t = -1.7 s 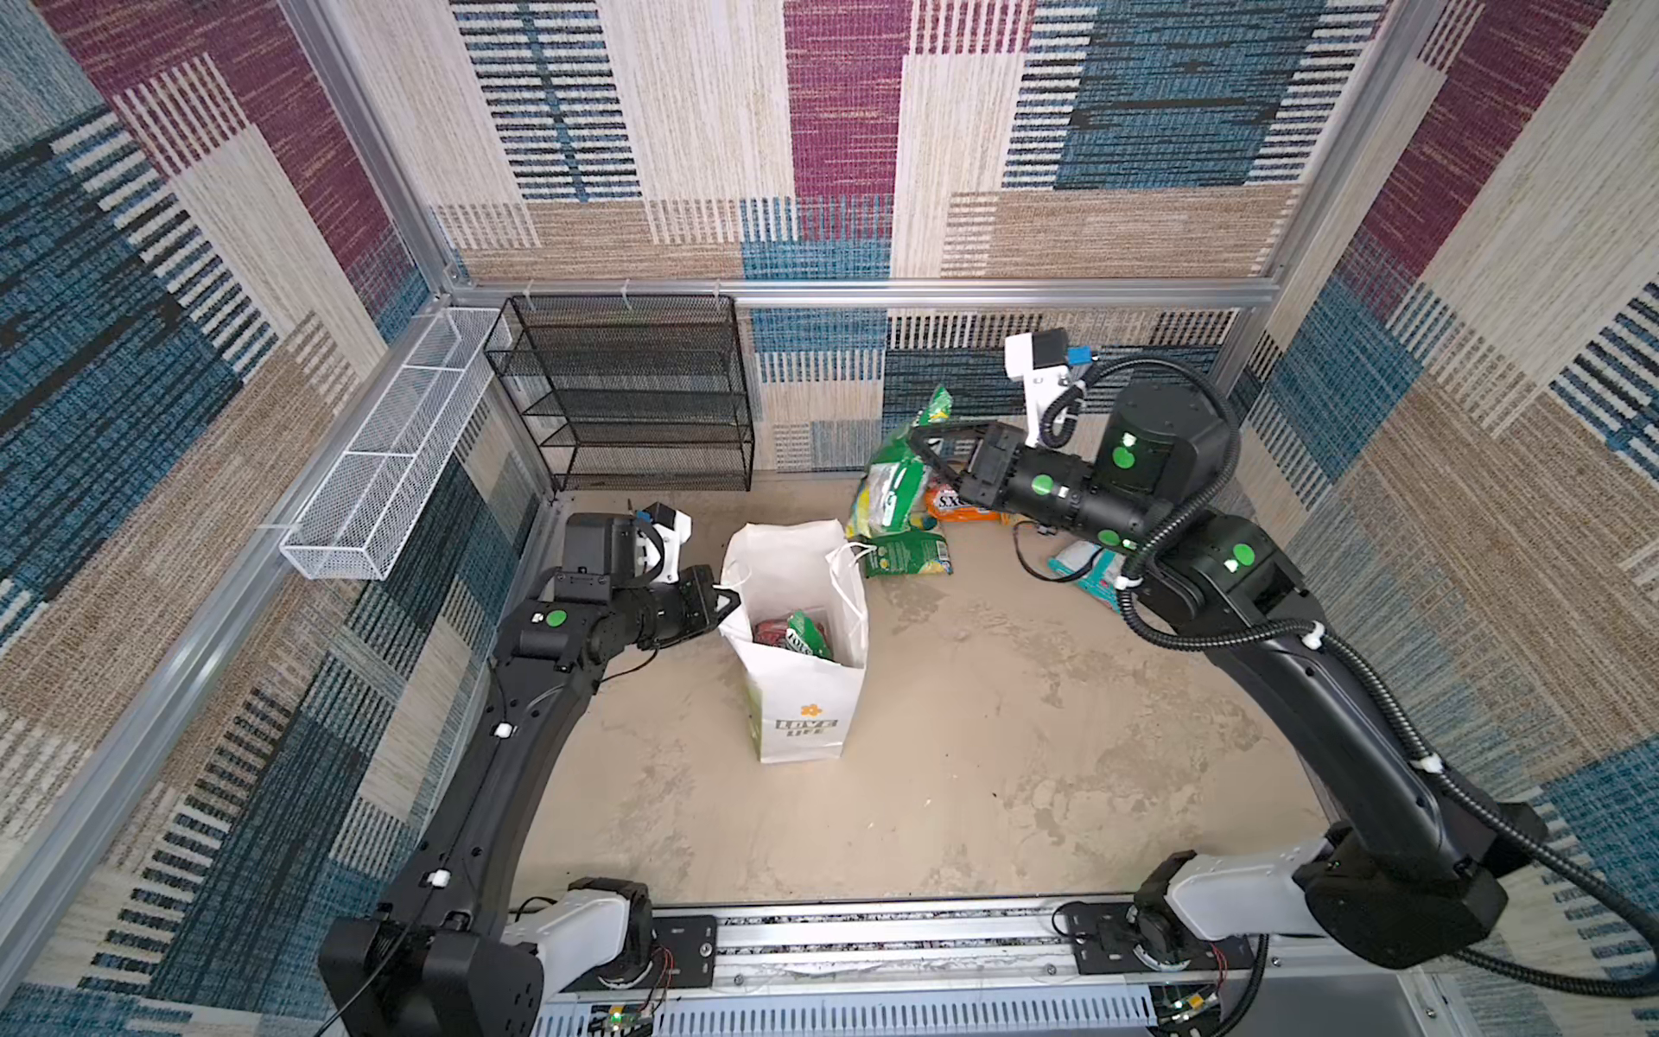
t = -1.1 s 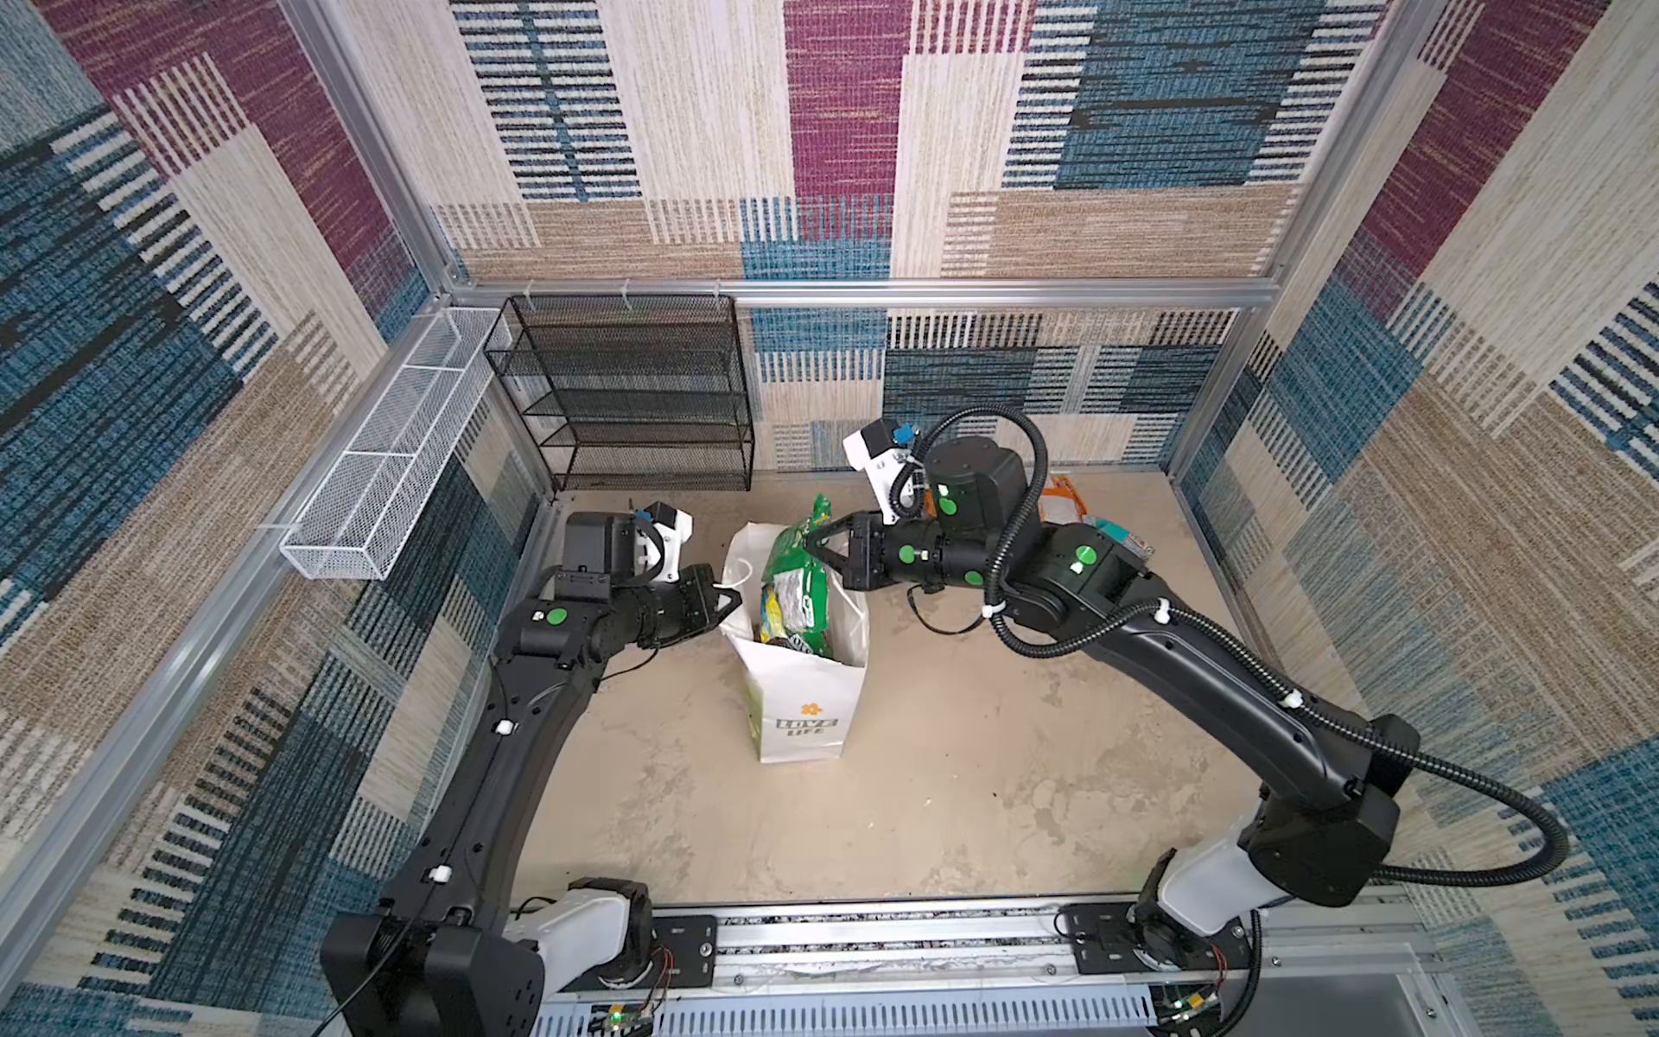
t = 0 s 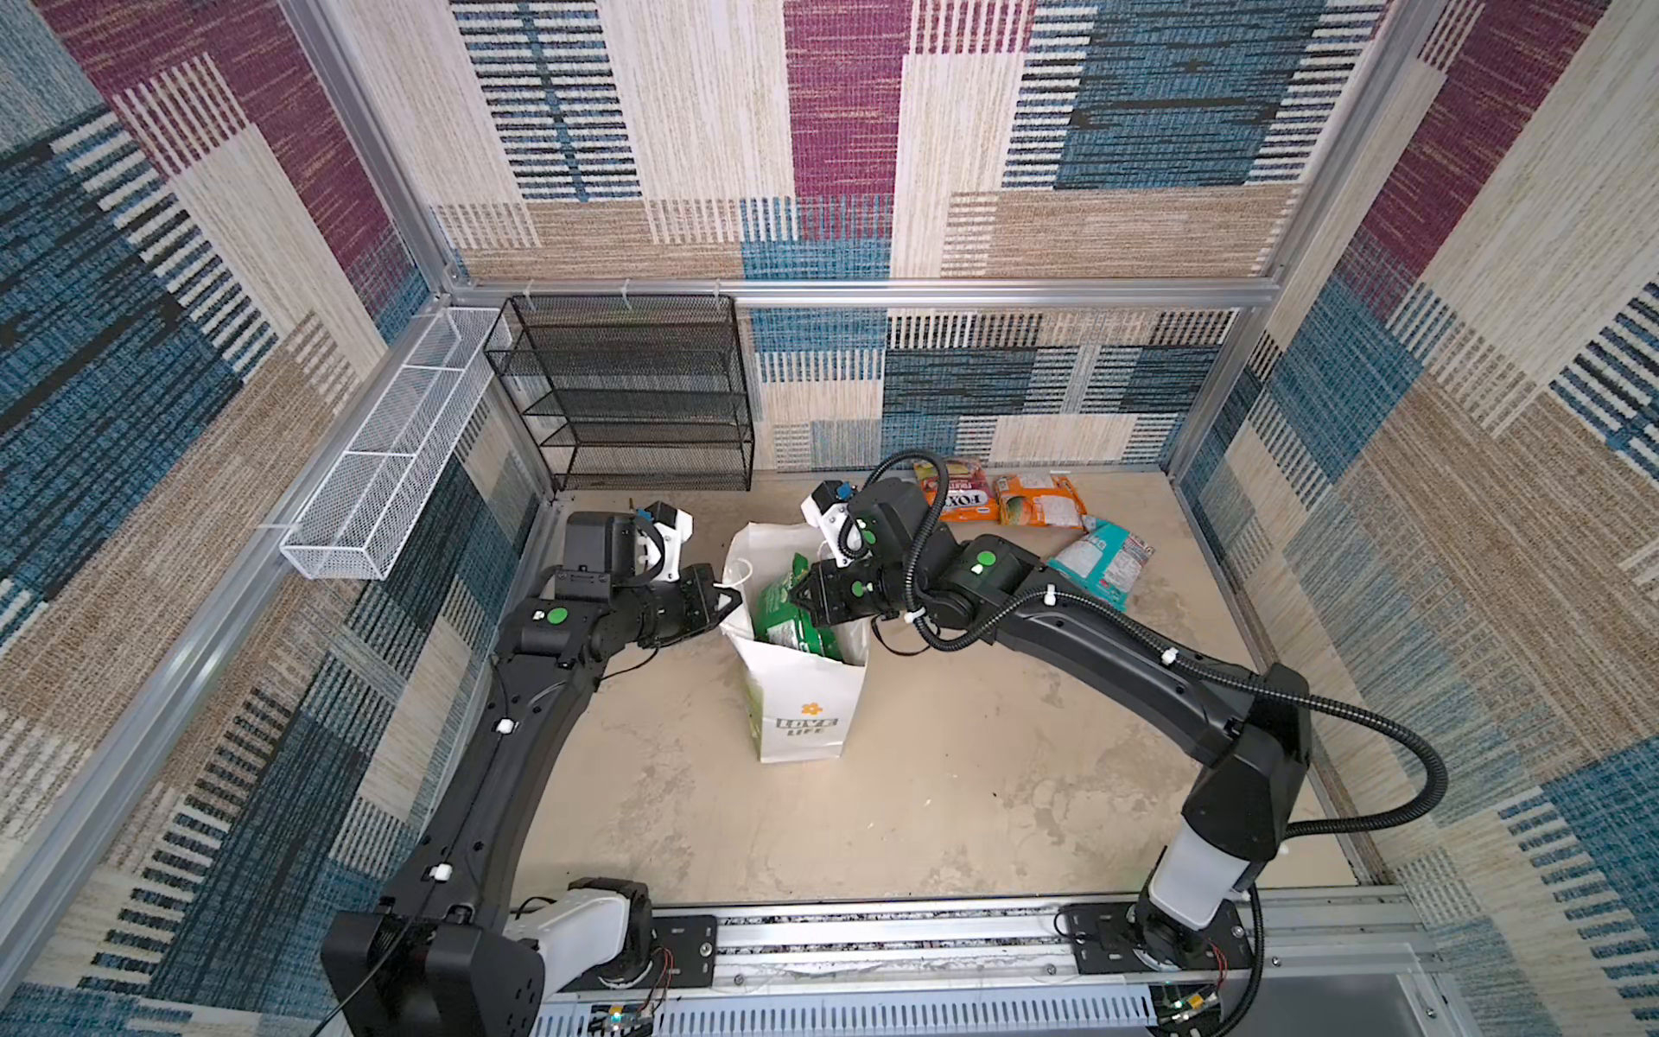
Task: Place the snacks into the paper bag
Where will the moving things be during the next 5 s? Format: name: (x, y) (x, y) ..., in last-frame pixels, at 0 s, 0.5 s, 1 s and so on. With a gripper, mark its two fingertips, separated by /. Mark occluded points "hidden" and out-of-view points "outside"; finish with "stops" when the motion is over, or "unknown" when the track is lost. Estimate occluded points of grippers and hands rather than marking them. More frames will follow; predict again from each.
green snack packet: hidden hidden (902, 544) (902, 544) (902, 544) (899, 544) (897, 549) (895, 588) (892, 635) stops
robot's right gripper: (791, 597)/(792, 597) (786, 595)/(795, 593) (845, 506)/(880, 500) (928, 529)/(976, 536) (868, 549)/(913, 549) (851, 554)/(889, 549) (883, 560)/(884, 560) (897, 565)/(897, 565) (905, 566)/(920, 567) (890, 620)/(939, 622) (900, 629)/(911, 630)

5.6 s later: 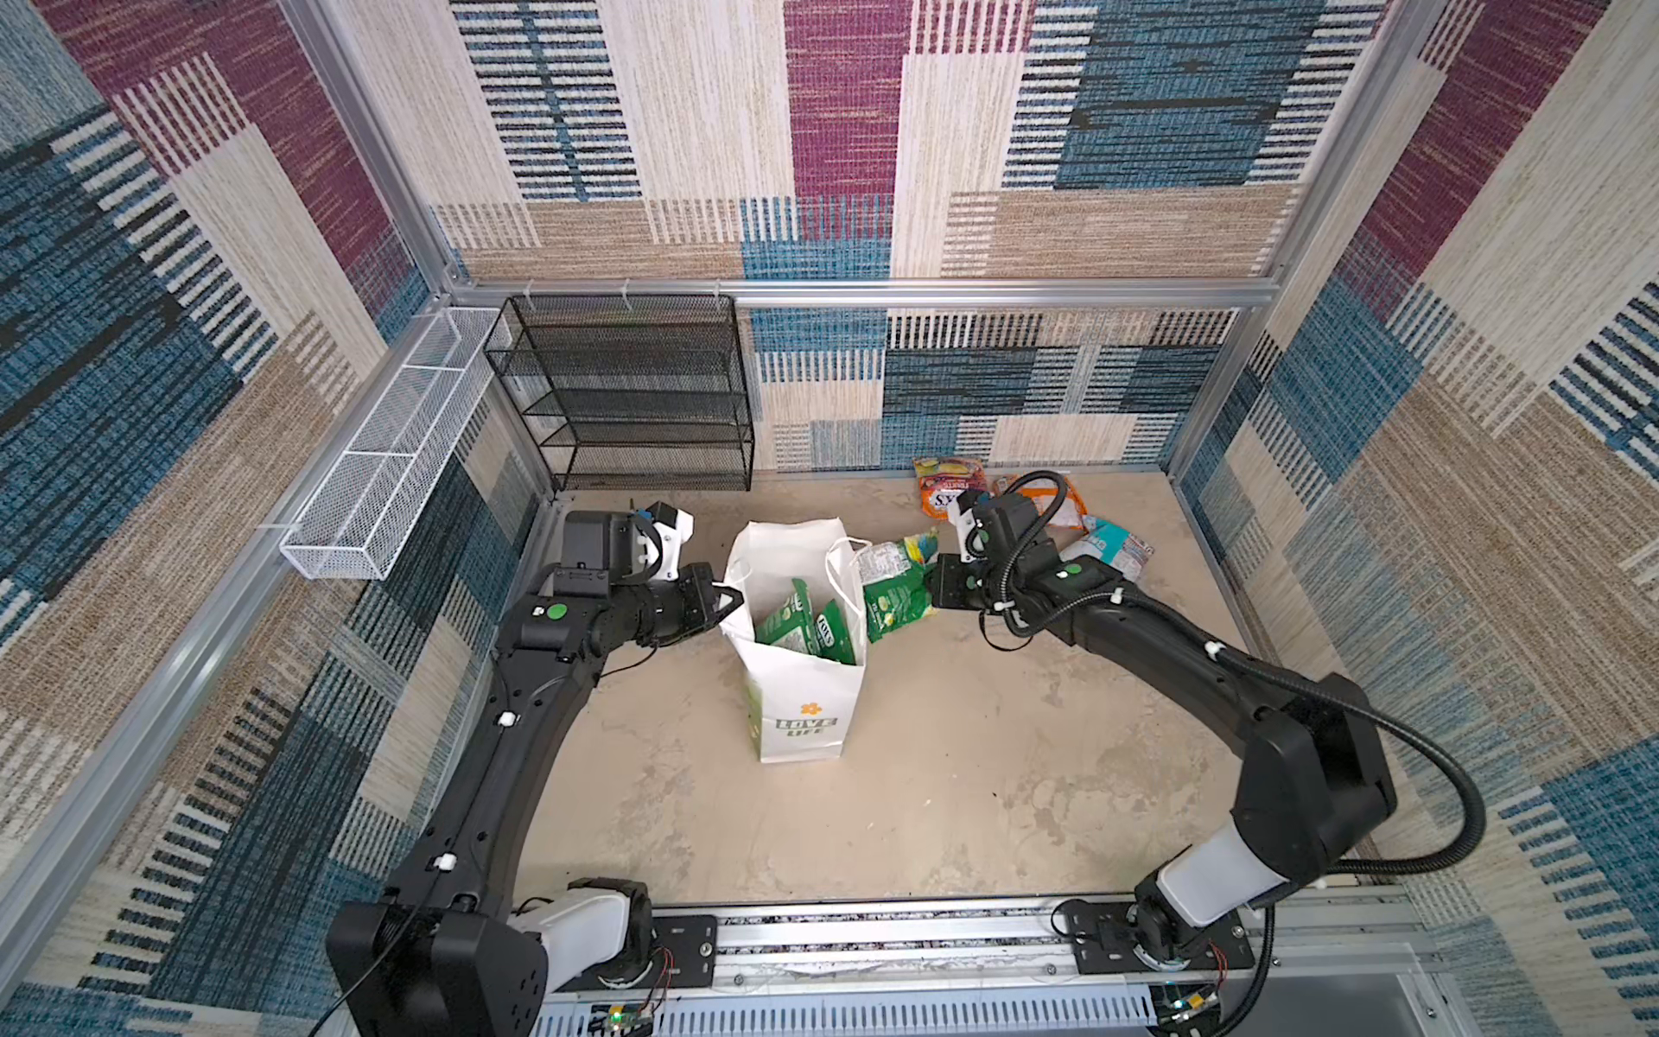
green snack packet: (892, 583) (900, 498) (804, 461) (813, 527) (804, 563) (798, 589) (800, 605) (802, 619) (808, 631) (818, 636) (821, 638)
robot's right gripper: (925, 580)/(930, 581) (960, 487)/(965, 488) (847, 461)/(853, 461) (855, 525)/(861, 523) (846, 559)/(852, 557) (833, 574)/(839, 571) (819, 588)/(824, 585) (801, 612)/(805, 608) (779, 639)/(804, 620) (780, 555)/(840, 524) (820, 581)/(891, 554)

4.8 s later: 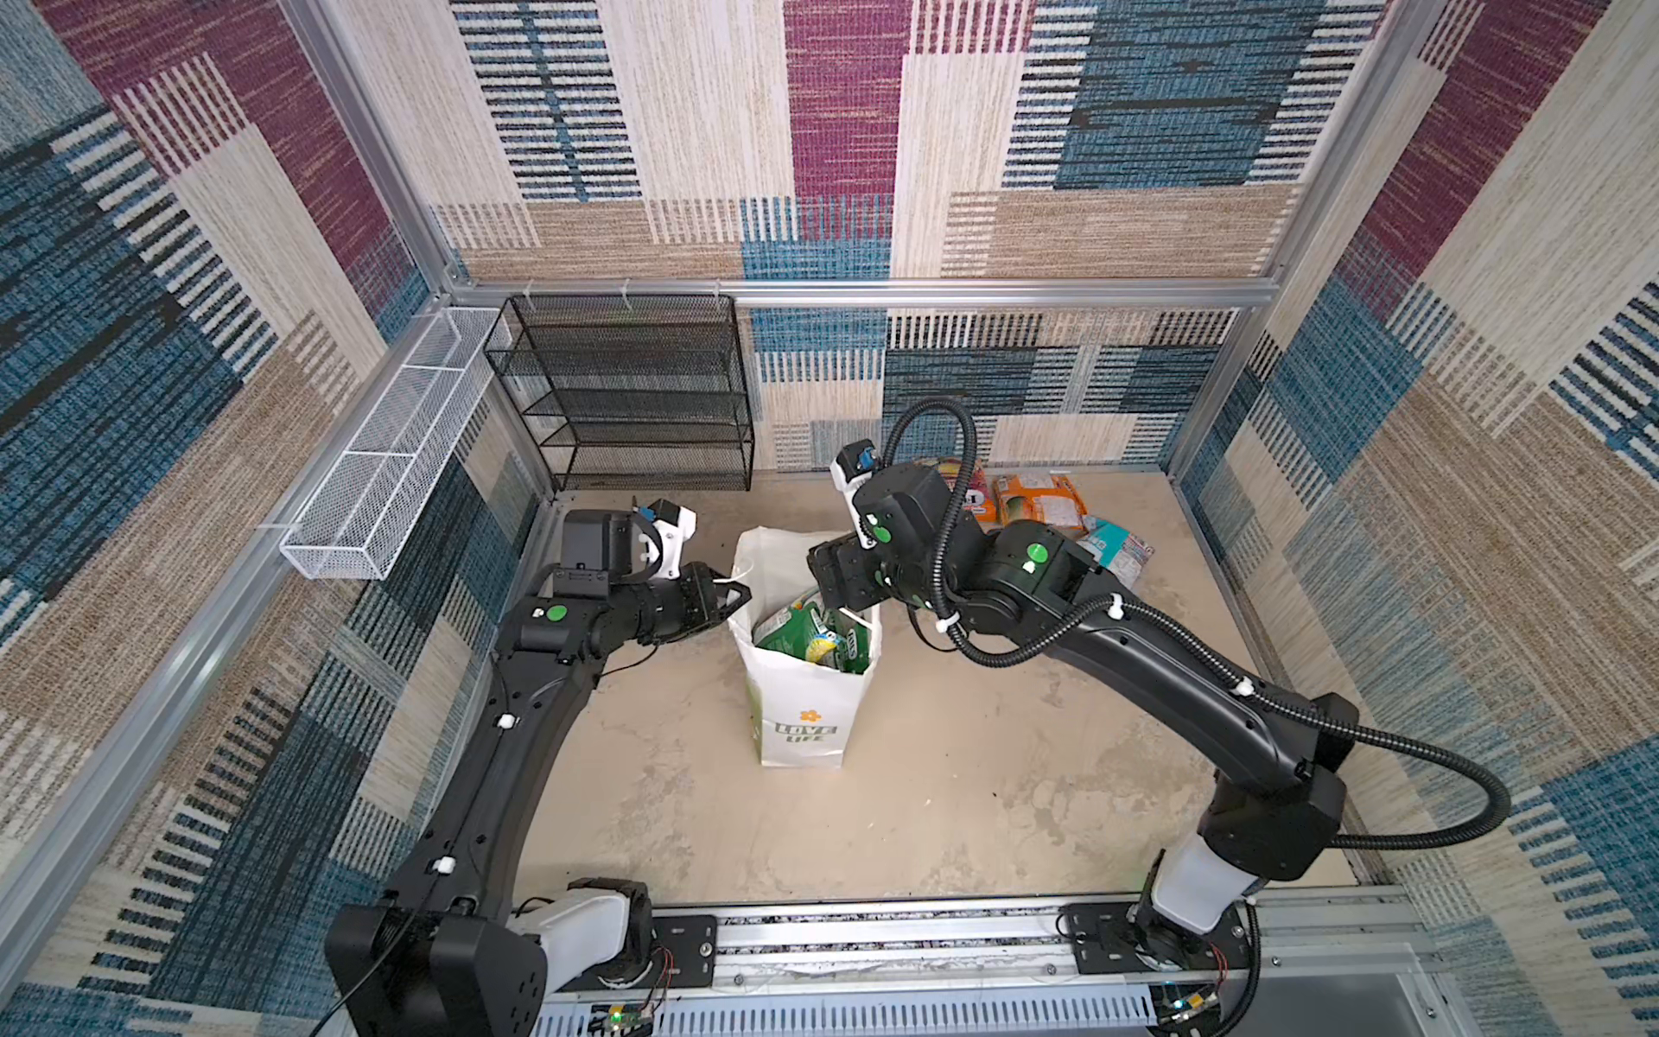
white paper bag: (806, 646) (806, 648) (790, 669) (774, 672) (761, 673) (776, 655) (792, 638) (804, 625) stops
green snack packet: (806, 648) (806, 651) (787, 664) (771, 672) (758, 678) (776, 657) (793, 637) (806, 622) stops
green snack packet: (822, 638) (819, 638) (800, 654) (783, 663) (769, 670) (787, 649) (806, 627) (819, 612) stops
robot's left gripper: (740, 598)/(750, 593) (713, 598)/(755, 584) (691, 599)/(740, 586) (696, 595)/(740, 582) (696, 595)/(739, 581) (708, 573)/(747, 553) (738, 560)/(773, 535) (740, 581)/(778, 550) (736, 601)/(782, 581) (702, 602)/(756, 588) (695, 548)/(740, 539)
robot's right gripper: (811, 561)/(876, 534) (812, 587)/(881, 563) (792, 596)/(850, 578) (800, 594)/(835, 584) (786, 611)/(801, 606) (796, 543)/(798, 542) (824, 543)/(824, 543) (822, 555)/(823, 555) (819, 549)/(820, 549) (825, 558)/(826, 558) (828, 562)/(829, 562)

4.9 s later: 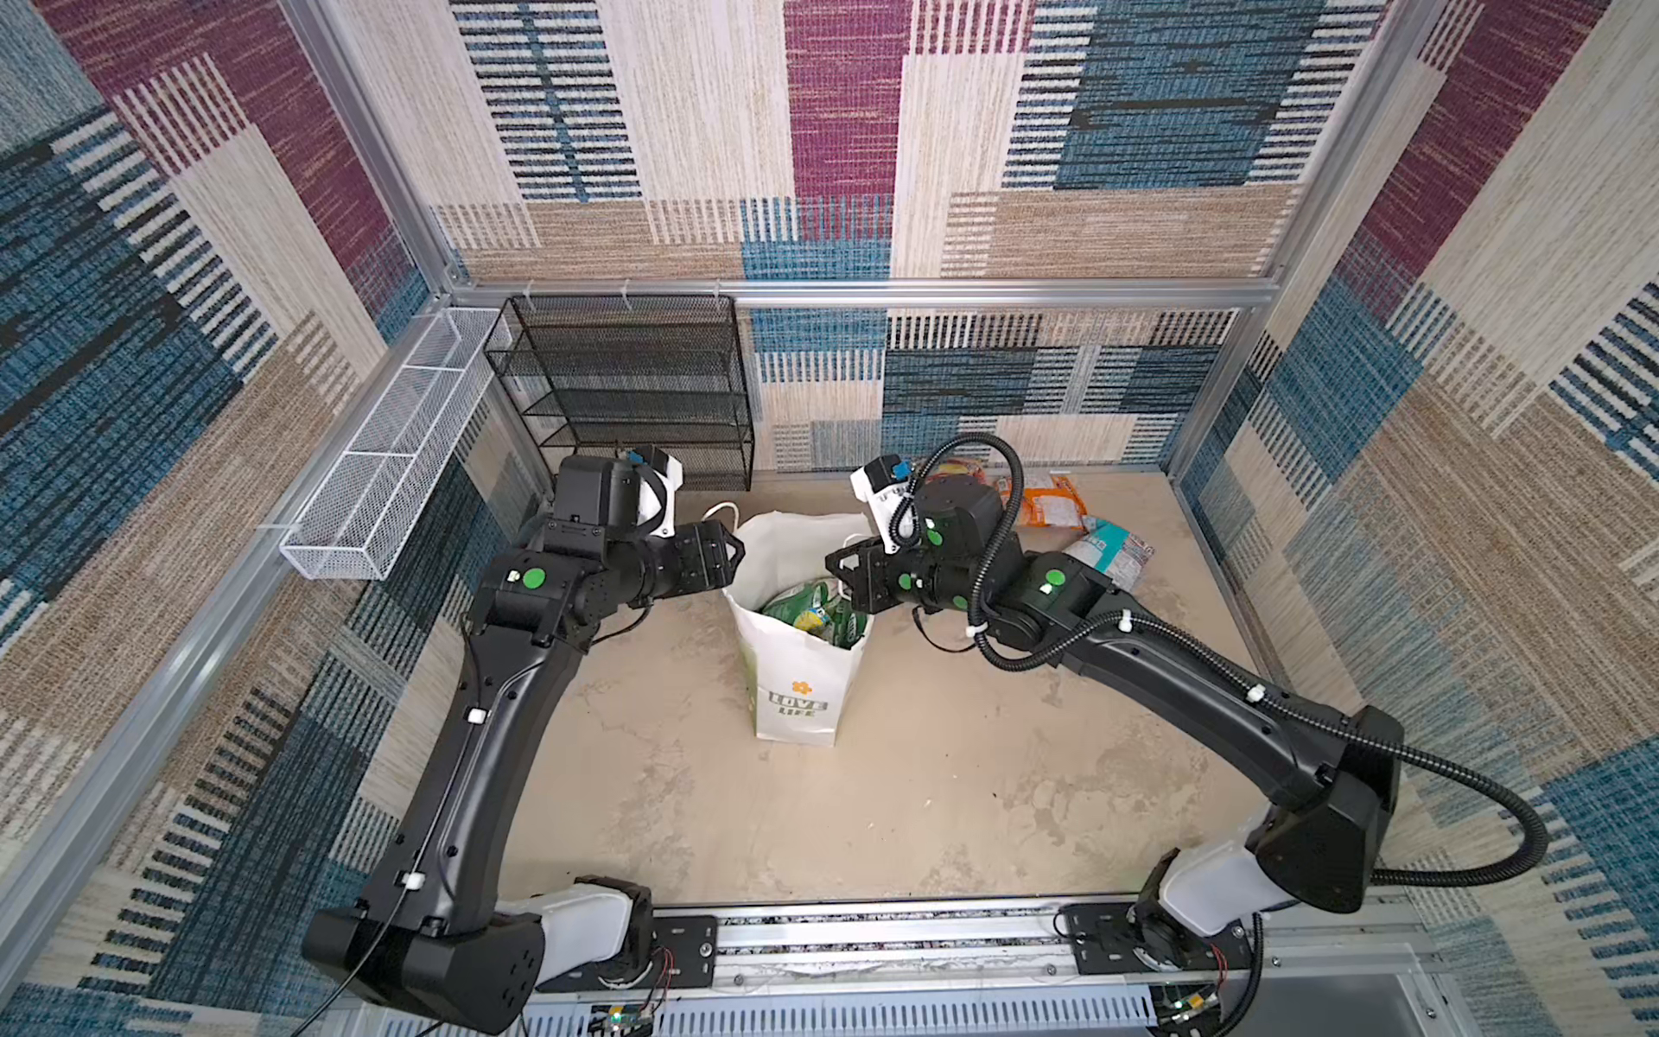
teal snack packet: (1099, 563) (1099, 563) hidden hidden hidden (1099, 562) (1100, 561) (1102, 560) (1102, 546) (1078, 499) (999, 446)
robot's left gripper: (692, 559)/(743, 549) (711, 527)/(722, 524) stops
robot's right gripper: (828, 562)/(829, 561) (833, 561)/(834, 560) (830, 523)/(891, 502) (1032, 461)/(1098, 480) (1099, 537)/(1147, 578) (1098, 525)/(1143, 562) (1102, 540)/(1120, 554) (1109, 545)/(1110, 546) (1116, 521)/(1116, 522) (1092, 480)/(1093, 480) (1024, 425)/(1025, 425)

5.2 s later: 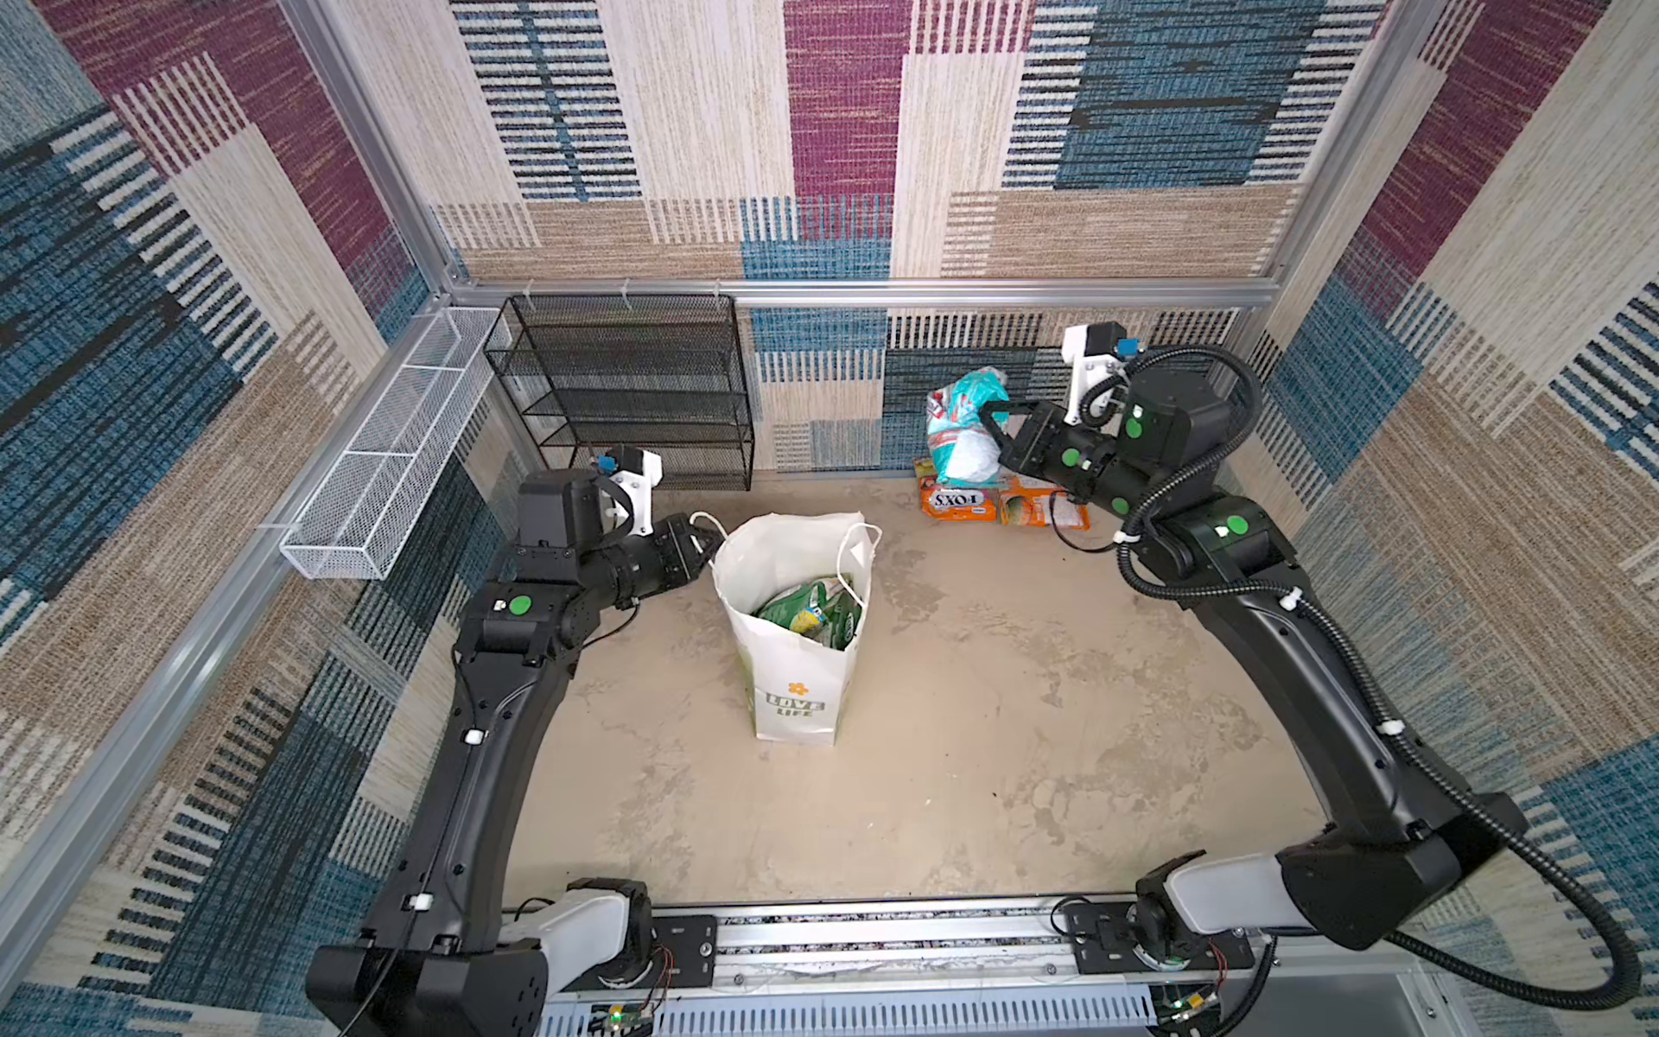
teal snack packet: (967, 428) (793, 451) (788, 544) (789, 547) (795, 572) (802, 590) stops
robot's right gripper: (980, 409)/(981, 410) (807, 426)/(808, 426) (790, 523)/(791, 523) (783, 528)/(784, 528) (795, 553)/(796, 553) (797, 577)/(798, 577) (787, 576)/(806, 572) (755, 518)/(806, 504) (856, 437)/(921, 431) (946, 471)/(998, 489) (950, 492)/(990, 520)

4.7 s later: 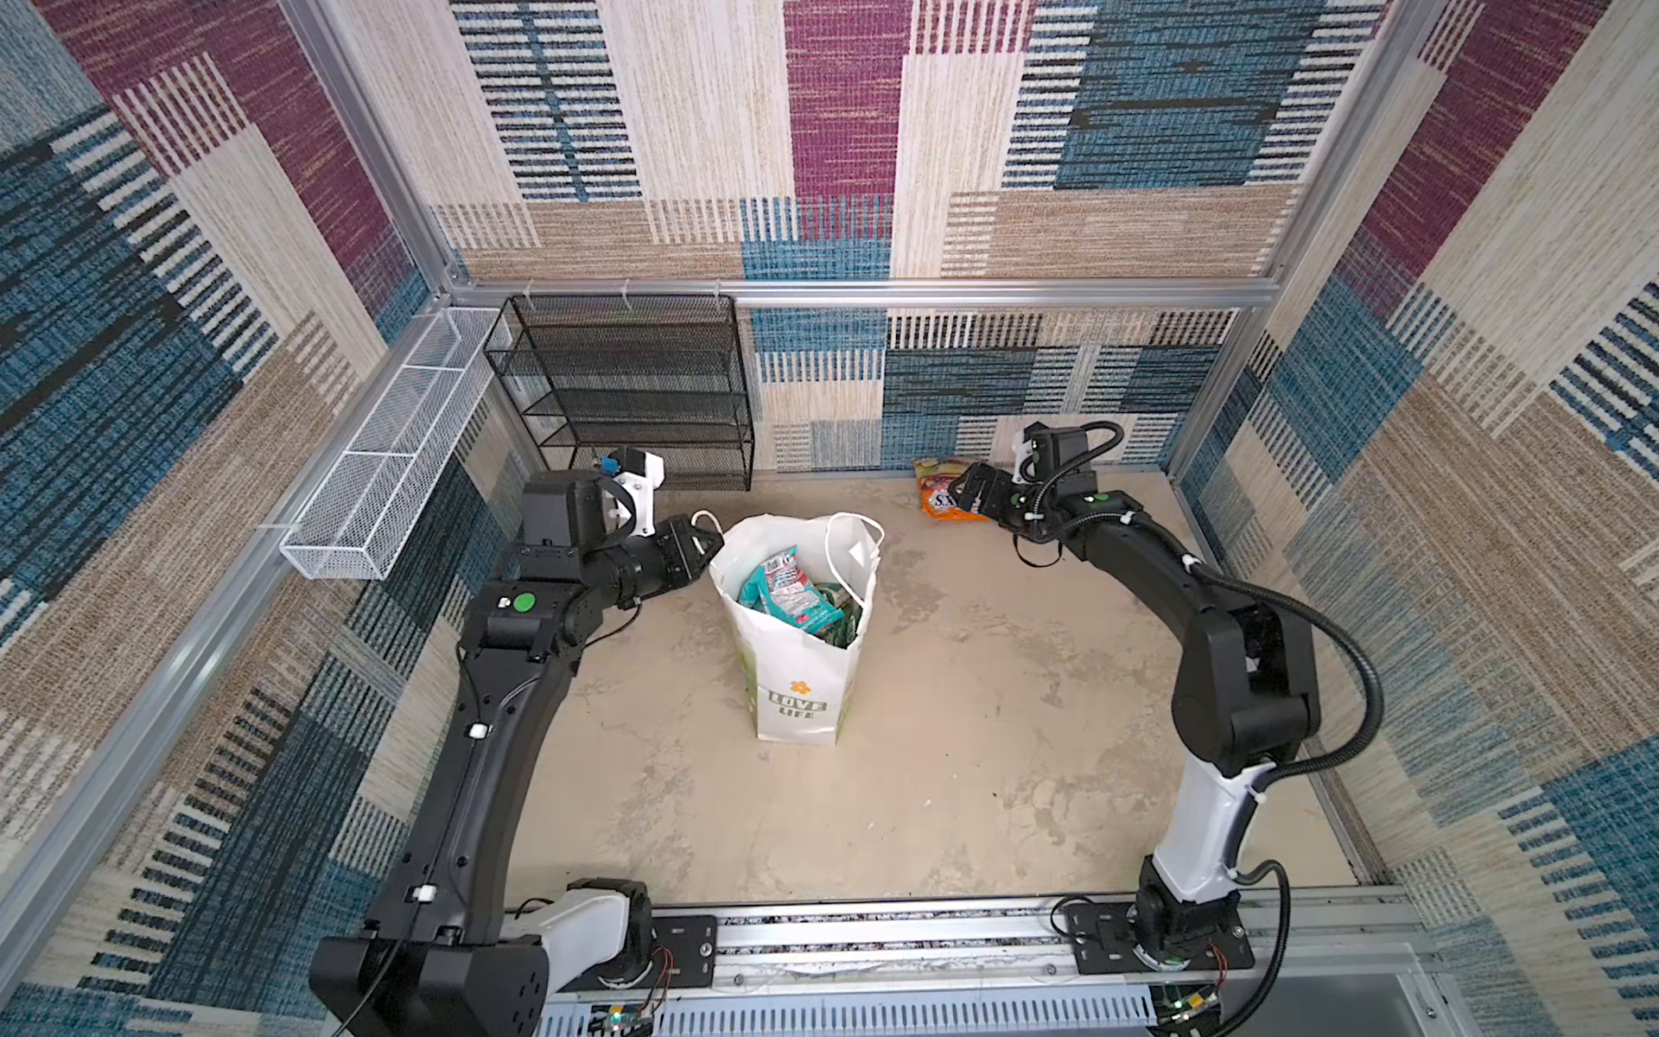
orange Fox's candy packet: (954, 493) (954, 493) (954, 493) (949, 487) (946, 485) (962, 491) (979, 495) (986, 474) (945, 442) (841, 483) (804, 529)
robot's right gripper: (952, 487)/(999, 510) (957, 498)/(992, 529) (958, 494)/(985, 525) (960, 488)/(973, 511) (962, 488)/(968, 499) (960, 486)/(961, 487) (990, 485)/(991, 488) (1017, 464)/(1019, 466) (962, 424)/(964, 426) (820, 476)/(823, 477) (804, 519)/(808, 519)

